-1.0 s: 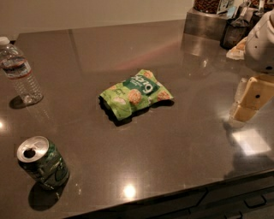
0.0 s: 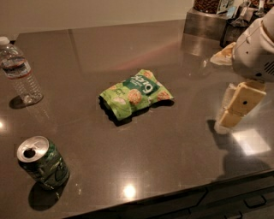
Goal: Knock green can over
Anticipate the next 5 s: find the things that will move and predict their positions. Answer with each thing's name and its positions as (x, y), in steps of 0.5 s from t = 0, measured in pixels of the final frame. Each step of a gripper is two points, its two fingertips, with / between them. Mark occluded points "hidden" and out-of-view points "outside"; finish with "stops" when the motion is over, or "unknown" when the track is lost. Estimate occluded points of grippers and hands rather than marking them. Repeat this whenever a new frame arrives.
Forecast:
green soda can: (44, 163) (44, 163) (44, 163) (44, 163) (44, 163) (44, 162) (46, 159) (47, 156) (65, 138) (92, 123) (110, 118)
robot gripper: (211, 61)/(220, 131) (164, 72)/(173, 148) (115, 84)/(122, 165) (85, 99)/(89, 182) (63, 109)/(62, 195) (50, 117)/(44, 199) (42, 124)/(36, 187) (34, 132)/(28, 176) (49, 119)/(45, 155) (74, 107)/(78, 141) (92, 102)/(100, 136)

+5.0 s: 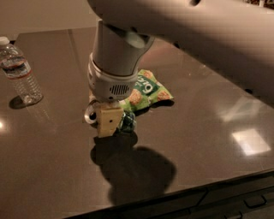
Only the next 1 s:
green soda can: (110, 118) (118, 123) (120, 127)
robot gripper: (92, 102)/(100, 136) (101, 110)/(110, 144) (103, 117)/(111, 151)

